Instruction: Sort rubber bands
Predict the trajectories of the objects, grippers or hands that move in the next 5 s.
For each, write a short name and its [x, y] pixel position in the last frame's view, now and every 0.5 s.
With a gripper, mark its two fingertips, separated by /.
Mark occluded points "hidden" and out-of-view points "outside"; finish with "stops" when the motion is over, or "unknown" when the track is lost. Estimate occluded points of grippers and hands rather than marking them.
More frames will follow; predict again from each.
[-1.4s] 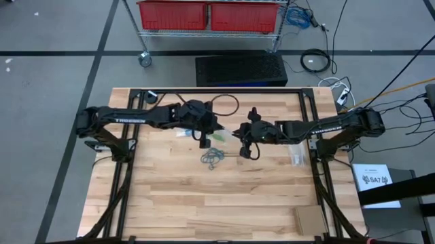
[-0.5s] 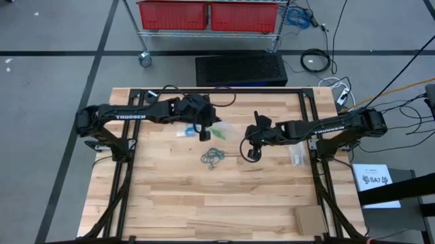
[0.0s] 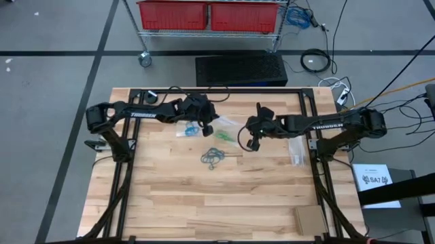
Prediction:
clear zip bag: [296, 150] [296, 150] [296, 150] [296, 150] [296, 150] [296, 150] [289, 152] [262, 155] [262, 155] [259, 151] [250, 141]
robot's left gripper: [218, 116]/[218, 116] [216, 112]/[217, 112] [216, 111]/[218, 116] [213, 115]/[213, 115] [214, 115]/[214, 115] [215, 116]/[215, 116] [215, 117]/[215, 117] [215, 117]/[215, 117] [215, 119]/[215, 119] [217, 123]/[217, 123] [224, 128]/[224, 133]
robot's right gripper: [248, 128]/[248, 128] [249, 127]/[251, 122] [235, 137]/[235, 136] [240, 134]/[240, 134] [245, 122]/[245, 122] [285, 140]/[285, 140] [276, 147]/[276, 147] [258, 150]/[260, 148] [256, 149]/[259, 146] [252, 144]/[252, 144] [247, 136]/[247, 136]

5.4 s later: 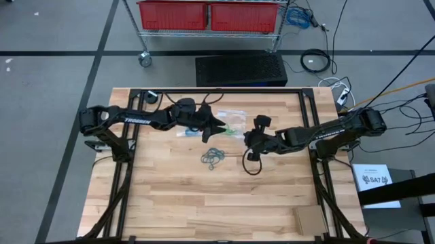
robot's left gripper: [225, 125]/[226, 130] [231, 128]/[232, 133] [232, 128]/[233, 133] [235, 129]/[236, 134] [235, 132]/[235, 132] [236, 140]/[236, 140] [235, 143]/[235, 143] [235, 142]/[235, 142] [235, 142]/[235, 143] [234, 146]/[233, 148] [236, 141]/[235, 146]
robot's right gripper: [244, 134]/[244, 134] [243, 133]/[243, 133] [243, 133]/[243, 133] [243, 133]/[243, 133] [242, 135]/[242, 135] [239, 140]/[241, 134] [237, 145]/[238, 140] stops

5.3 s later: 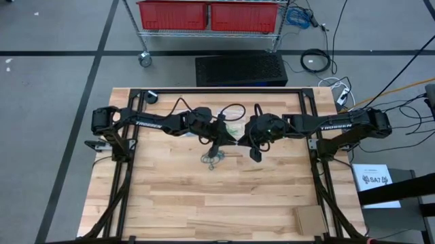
clear zip bag: [249, 146] [249, 145] [246, 142] [238, 140] [230, 138] [229, 140] stops
robot's left gripper: [236, 141]/[235, 144] [236, 139]/[236, 139] [234, 132]/[234, 133] [229, 128]/[229, 128] [216, 132]/[216, 132] [211, 138]/[211, 138] stops
robot's right gripper: [238, 143]/[238, 143] [239, 144]/[239, 144] [247, 151]/[247, 151] [252, 156]/[252, 156] [262, 161]/[262, 161] [241, 148]/[242, 145] [233, 148]/[234, 143] [234, 145]/[234, 144] [236, 147]/[236, 146] [240, 150]/[240, 149] [239, 149]/[239, 144]

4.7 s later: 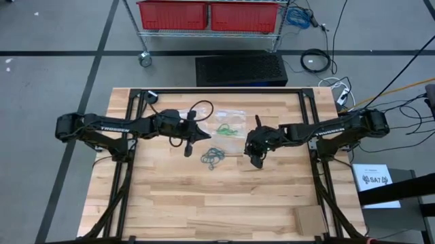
robot's right gripper: [243, 153]/[244, 151] [233, 141]/[233, 139] [224, 141]/[224, 141] [220, 142]/[220, 142] [214, 142]/[214, 142] [208, 143]/[210, 138] [208, 145]/[208, 144] [204, 140]/[204, 140] [206, 140]/[209, 133] [210, 145]/[212, 135] [226, 145]/[227, 133]

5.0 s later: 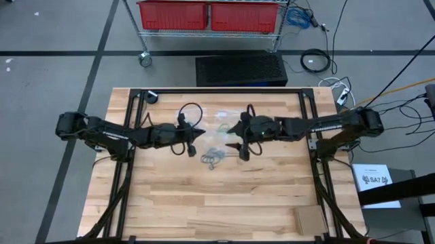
clear zip bag: [219, 138] [205, 122] [202, 122] [202, 122] [202, 123] [203, 124] [203, 124] [203, 124] [203, 124] [203, 124] [206, 133]
grey rubber band: [215, 154] [215, 154] [216, 153] [217, 153] [219, 149] [228, 155] [231, 161] [231, 162] [234, 164] [233, 165] [224, 156]
grey rubber band: [213, 156] [213, 156] [213, 156] [215, 156] [217, 152] [220, 158] [222, 163] [222, 164] [224, 164] [227, 165] [228, 165]
robot's left gripper: [205, 131]/[205, 131] [192, 119]/[192, 119] [189, 119]/[189, 119] [189, 120]/[189, 120] [190, 121]/[190, 121] [190, 122]/[190, 122] [190, 122]/[190, 122] [190, 123]/[190, 123] [190, 123]/[190, 123] [190, 123]/[190, 123] [193, 130]/[193, 130]
robot's right gripper: [226, 145]/[227, 133] [220, 165]/[220, 156] [220, 156]/[220, 154] [220, 149]/[220, 149] [224, 142]/[224, 142] [228, 152]/[228, 147] [238, 162]/[239, 153] [235, 169]/[237, 159] [239, 168]/[239, 168] [240, 169]/[240, 169] [228, 157]/[228, 157]

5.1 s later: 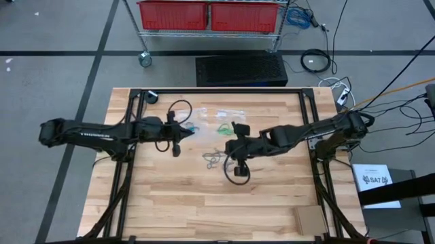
clear zip bag: [207, 135] [213, 144] [214, 146] [214, 146] [215, 145] [215, 146] [215, 147] [216, 147] [215, 141] [213, 132] [213, 131]
grey rubber band: [222, 154] [219, 144] [217, 142] [216, 140] [216, 139] [215, 140] [214, 143] [213, 146] [214, 143] [213, 137] [213, 137]
robot's left gripper: [194, 132]/[194, 132] [200, 141]/[200, 141] [200, 143]/[200, 143] [200, 143]/[200, 143] [200, 142]/[200, 142] [201, 142]/[201, 142] [201, 142]/[201, 142] [201, 143]/[201, 143] [201, 138]/[201, 138] [199, 130]/[199, 130] [198, 127]/[198, 127]
robot's right gripper: [226, 152]/[226, 152] [223, 139]/[223, 139] [222, 136]/[222, 136] [221, 132]/[221, 132] [221, 132]/[221, 132] [221, 133]/[221, 133] [219, 142]/[219, 142] [213, 146]/[213, 145] [213, 152]/[213, 147] [236, 165]/[235, 158] [230, 167]/[229, 160]

